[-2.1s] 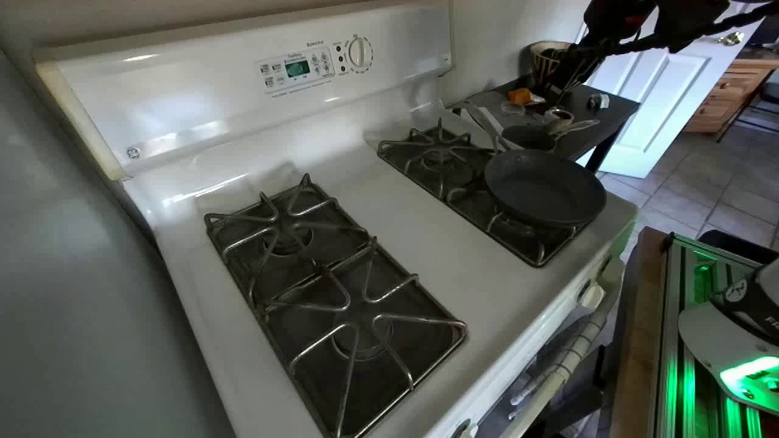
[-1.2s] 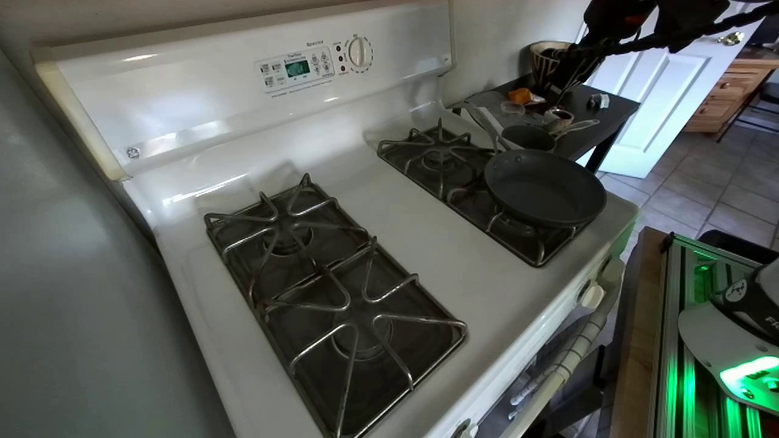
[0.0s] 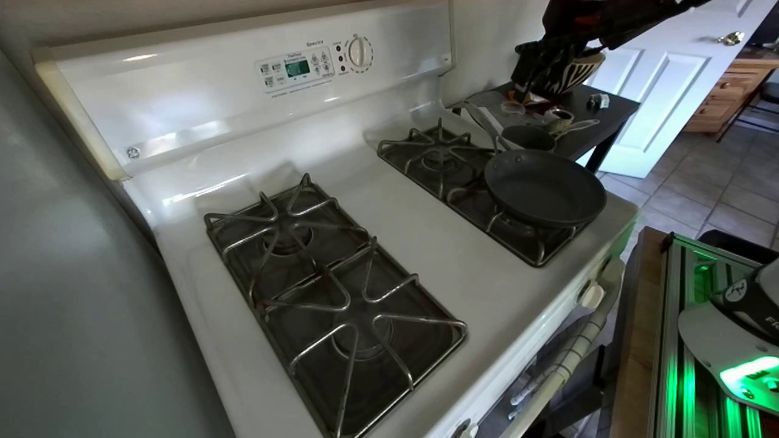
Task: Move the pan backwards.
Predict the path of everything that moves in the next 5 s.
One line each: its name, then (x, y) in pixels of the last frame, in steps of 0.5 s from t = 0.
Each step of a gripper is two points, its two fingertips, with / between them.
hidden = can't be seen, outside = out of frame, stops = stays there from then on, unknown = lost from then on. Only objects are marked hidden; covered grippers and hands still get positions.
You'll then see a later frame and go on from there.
dark frying pan: (539, 181) (539, 181) (539, 181) (539, 181) (539, 181) (539, 181) (540, 181) (540, 181) (539, 181) (524, 177) (516, 172)
gripper: (550, 81)/(520, 100) (525, 104)/(494, 118) (510, 113)/(478, 123) (512, 120)/(479, 131) (506, 129)/(485, 136) (507, 129)/(482, 138) (510, 130)/(478, 140) (497, 142)/(487, 145) (495, 140)/(487, 142) (487, 136)/(479, 138) (482, 132)/(474, 133)

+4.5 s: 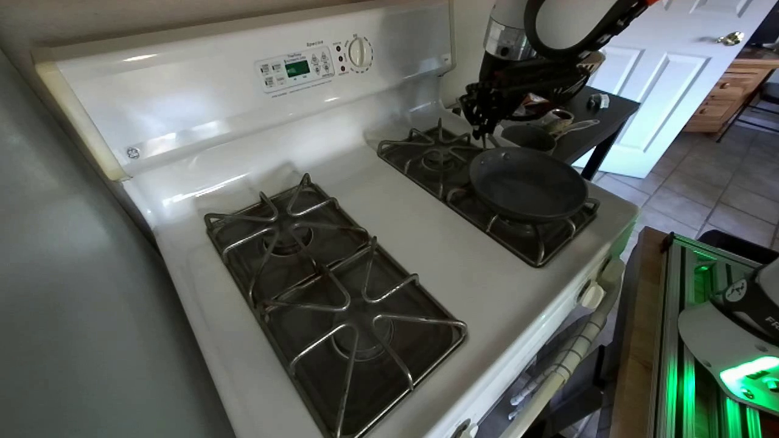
dark frying pan: (523, 176) (516, 171) (508, 166) (501, 161) (495, 156) (489, 154) (482, 150) (476, 146) (470, 141) (467, 142) (458, 137)
gripper: (486, 135)/(478, 137) (482, 131)/(474, 133) (479, 126)/(471, 127) (478, 120)/(470, 121) (480, 117)/(472, 118) (477, 114)/(470, 114) (482, 114)/(474, 114) (482, 112)/(474, 111) (483, 105)/(475, 104) (487, 110)/(479, 109) (482, 104)/(475, 103)

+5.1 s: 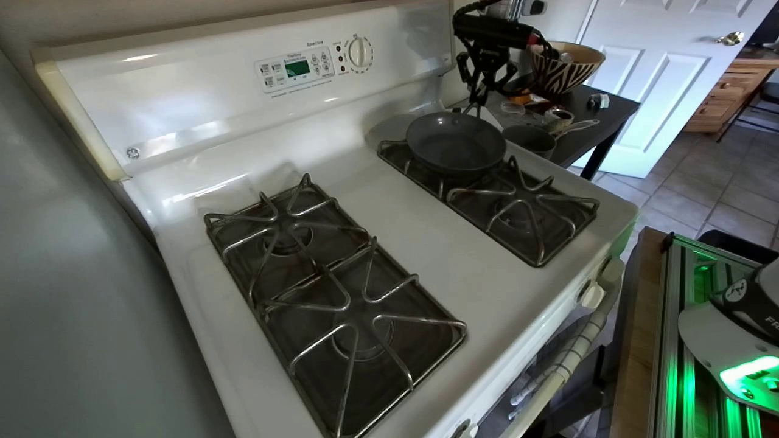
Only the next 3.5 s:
gripper: (482, 104)/(474, 102) (482, 105)/(475, 103) (481, 103)/(473, 101) (480, 102)/(471, 100) (488, 95)/(459, 87) (500, 75)/(462, 69) (506, 70)/(467, 71) (504, 69)/(470, 79)

